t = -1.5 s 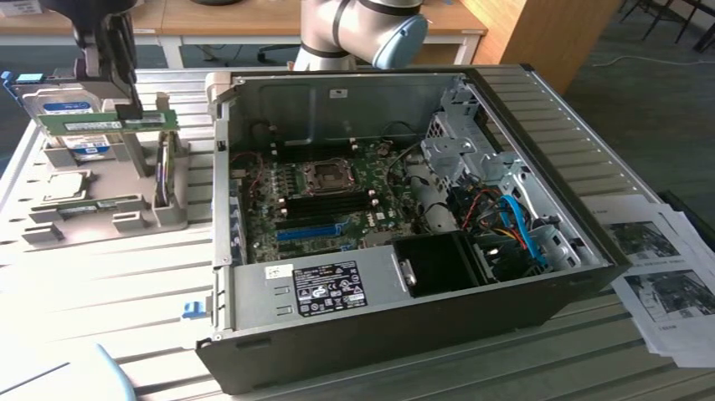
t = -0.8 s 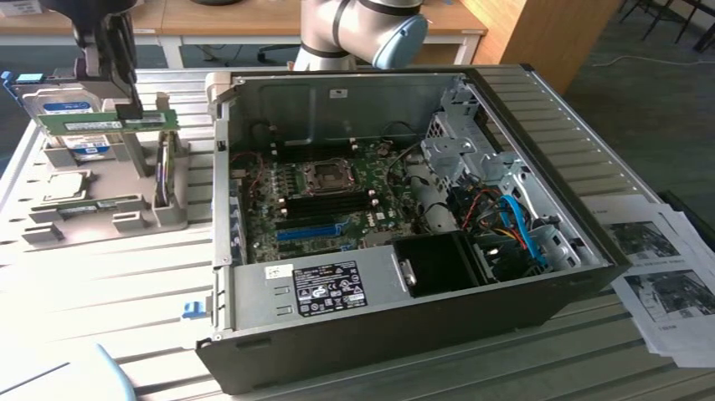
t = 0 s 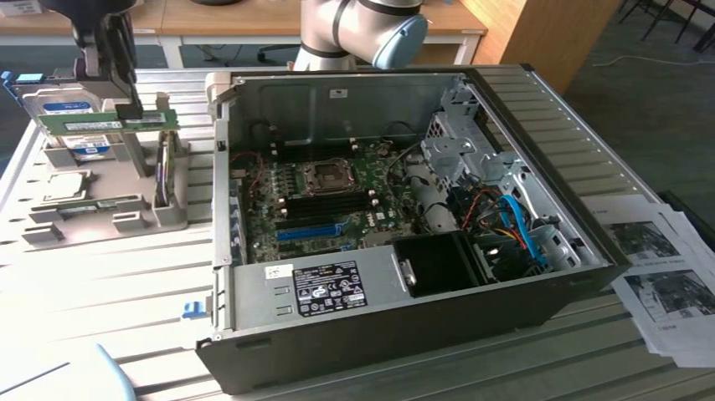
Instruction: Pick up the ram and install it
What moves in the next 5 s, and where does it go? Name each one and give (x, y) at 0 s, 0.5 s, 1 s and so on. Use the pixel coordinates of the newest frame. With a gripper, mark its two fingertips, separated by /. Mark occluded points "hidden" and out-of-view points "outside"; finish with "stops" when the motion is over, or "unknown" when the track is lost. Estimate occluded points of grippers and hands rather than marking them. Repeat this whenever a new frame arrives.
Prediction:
green RAM stick: (109, 123) (112, 122) (114, 122) (116, 122) (120, 121) (128, 121) (136, 121) (144, 121) (152, 120) (160, 120) (169, 120)
gripper: (179, 125)/(178, 126) (179, 125)/(178, 126) (179, 125)/(178, 126) (183, 126)/(182, 126) (187, 126)/(187, 126) (194, 126)/(194, 127) (200, 126)/(200, 127) (207, 127)/(207, 127) (215, 127)/(214, 128) (222, 127)/(222, 128) (229, 128)/(229, 128)

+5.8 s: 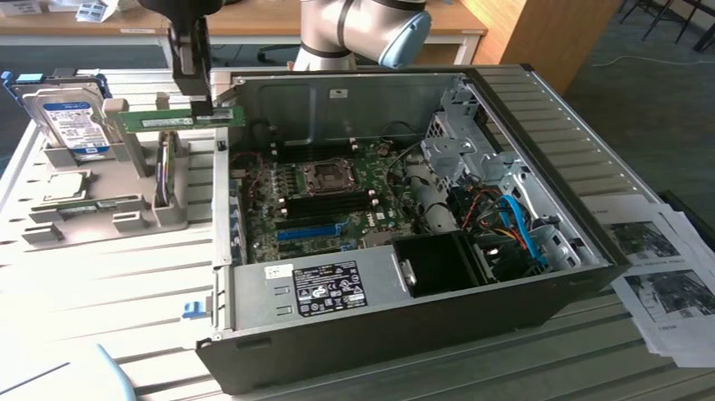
green RAM stick: (182, 119) (190, 119) (199, 119) (207, 118) (214, 118) (220, 118) (226, 117) (232, 117) (238, 117) (244, 117) (250, 116)
gripper: (241, 128)/(241, 129) (249, 129)/(249, 129) (256, 129)/(256, 129) (263, 129)/(263, 130) (269, 129)/(268, 130) (274, 130)/(274, 130) (279, 130)/(279, 130) (284, 130)/(284, 131) (290, 130)/(290, 131) (295, 131)/(295, 131) (301, 131)/(301, 131)

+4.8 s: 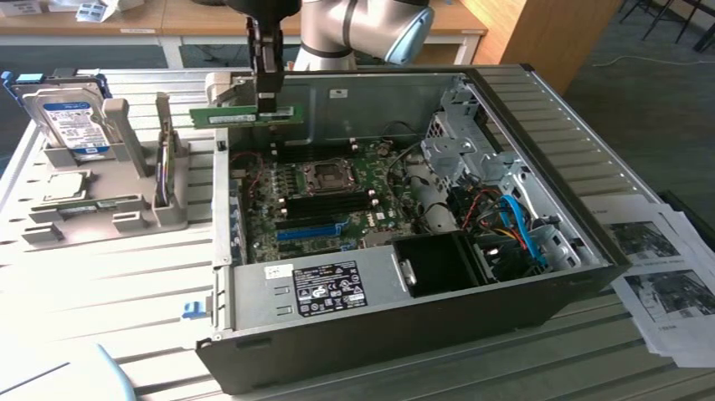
green RAM stick: (247, 116) (254, 116) (260, 116) (266, 115) (272, 115) (278, 115) (284, 114) (290, 114) (296, 114) (302, 114) (308, 113)
gripper: (299, 131)/(299, 131) (305, 131)/(305, 131) (311, 131)/(311, 132) (317, 131)/(317, 132) (323, 132)/(323, 132) (329, 132)/(329, 132) (335, 132)/(335, 133) (341, 132)/(341, 133) (347, 133)/(347, 133) (353, 133)/(353, 133) (359, 133)/(359, 134)

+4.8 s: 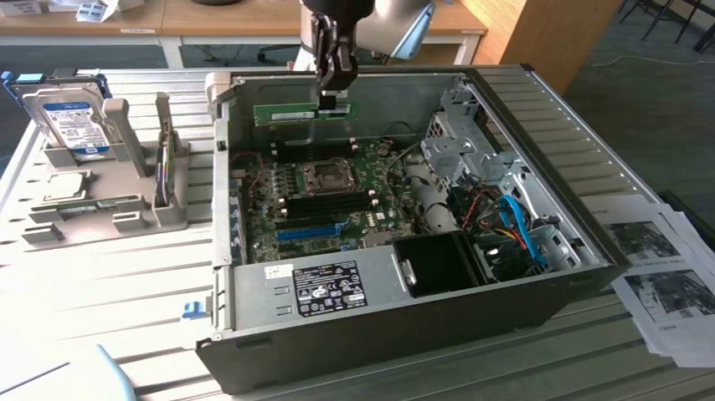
green RAM stick: (306, 114) (311, 113) (316, 113) (320, 113) (323, 113) (324, 113) (324, 115) (323, 120) (323, 124) (322, 128) (322, 133)
gripper: (357, 133)/(357, 134) (362, 133)/(362, 134) (366, 133)/(366, 134) (370, 134)/(371, 134) (374, 134)/(374, 134) (374, 134)/(374, 134) (373, 136)/(374, 137) (373, 142)/(373, 142) (372, 147)/(372, 147) (372, 151)/(372, 151) (371, 155)/(371, 155)

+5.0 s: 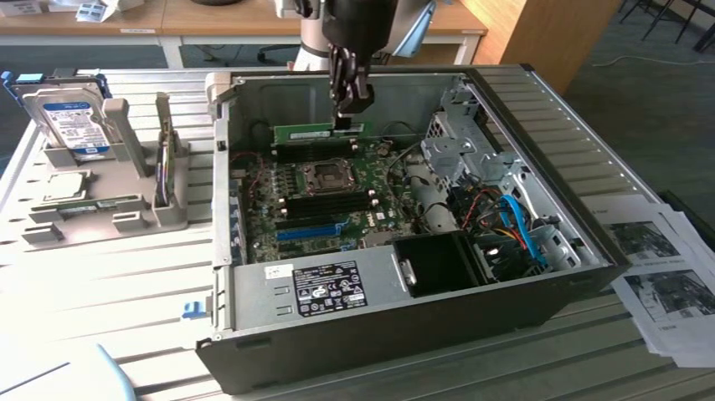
green RAM stick: (322, 133) (322, 137) (321, 141) (321, 145) (321, 148) (321, 151) (321, 154) (321, 157) stops
gripper: (371, 155)/(371, 155) (371, 159)/(371, 159) (370, 163)/(370, 163) (370, 167)/(370, 167) (369, 170)/(369, 170) (369, 173)/(369, 173) (369, 176)/(369, 176) (368, 179)/(368, 180) stops

